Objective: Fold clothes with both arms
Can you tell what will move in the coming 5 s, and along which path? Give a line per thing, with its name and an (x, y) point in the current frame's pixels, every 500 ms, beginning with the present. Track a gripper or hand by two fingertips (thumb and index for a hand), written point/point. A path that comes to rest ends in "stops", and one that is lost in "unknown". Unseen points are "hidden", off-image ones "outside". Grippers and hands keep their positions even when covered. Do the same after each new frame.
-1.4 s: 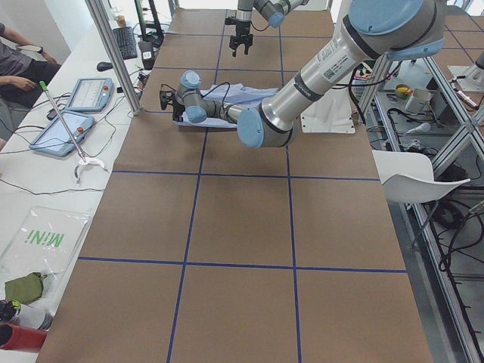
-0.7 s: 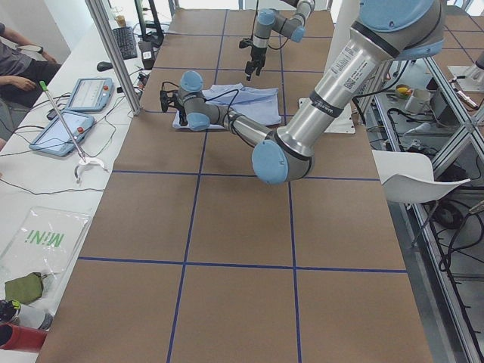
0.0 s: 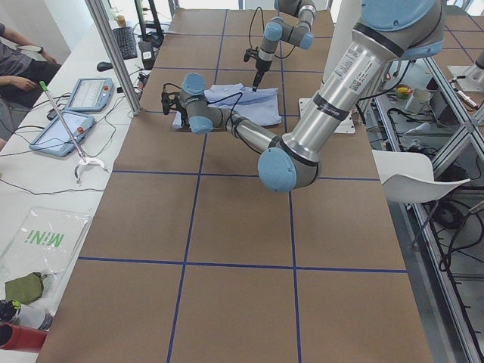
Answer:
robot's right gripper: (253, 97)/(256, 87) (249, 98)/(250, 86) (251, 85)/(251, 74) (256, 76)/(256, 64) (257, 83)/(263, 75) (265, 91)/(276, 88) (266, 95)/(277, 91) (266, 95)/(275, 92) (268, 96)/(273, 94) (271, 94)/(271, 94) (271, 93)/(271, 93)

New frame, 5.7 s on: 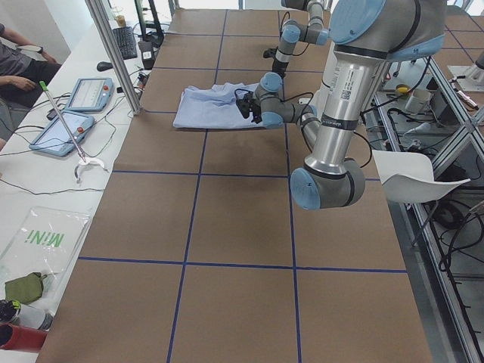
light blue shirt: (228, 106) (228, 106) (228, 106) (228, 106) (232, 105) (237, 103) (234, 104) (226, 105) (223, 106) stops
robot's left gripper: (249, 121)/(243, 109) (273, 126)/(266, 116) (276, 126)/(271, 118) (275, 122)/(273, 119) (278, 106)/(278, 106) (278, 88)/(278, 88) (243, 91)/(243, 91) (219, 102)/(219, 102) (200, 112)/(200, 112) (185, 123)/(180, 111) (177, 128)/(175, 114)
robot's right gripper: (271, 91)/(272, 90) (271, 90)/(272, 90) (271, 90)/(272, 90) (271, 90)/(272, 90) (277, 82)/(277, 82) (276, 64)/(277, 63) (247, 64)/(247, 63) (222, 74)/(222, 74) (209, 83)/(209, 83) (192, 79)/(200, 75) (186, 64)/(196, 58)

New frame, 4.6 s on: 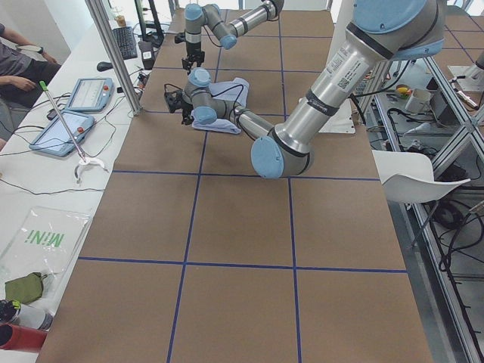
hand on the left: (35, 84)/(32, 89) (35, 84)/(32, 89) (35, 84)/(32, 89) (36, 84)/(33, 89) (37, 84)/(34, 89) (39, 84)/(37, 88) (44, 83)/(44, 86) (48, 82)/(50, 85) outside outside outside
robot's left gripper: (183, 123)/(178, 110) (175, 133)/(174, 118) (159, 170)/(166, 154) (150, 218)/(164, 199) (159, 229)/(173, 207) (171, 230)/(183, 208) (177, 231)/(190, 209) (180, 229)/(192, 207) stops
robot's right gripper: (190, 76)/(199, 71) (186, 60)/(195, 54) (189, 40)/(195, 34) (201, 22)/(204, 16) (218, 19)/(219, 13) (223, 19)/(224, 13) (227, 19)/(228, 13) (229, 20)/(231, 14) stops

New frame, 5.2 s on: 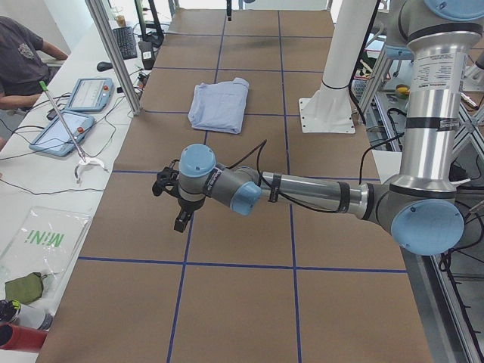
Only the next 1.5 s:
robot's left gripper: (182, 228)/(194, 205) (187, 226)/(200, 203) (194, 220)/(207, 197) (197, 216)/(210, 193)

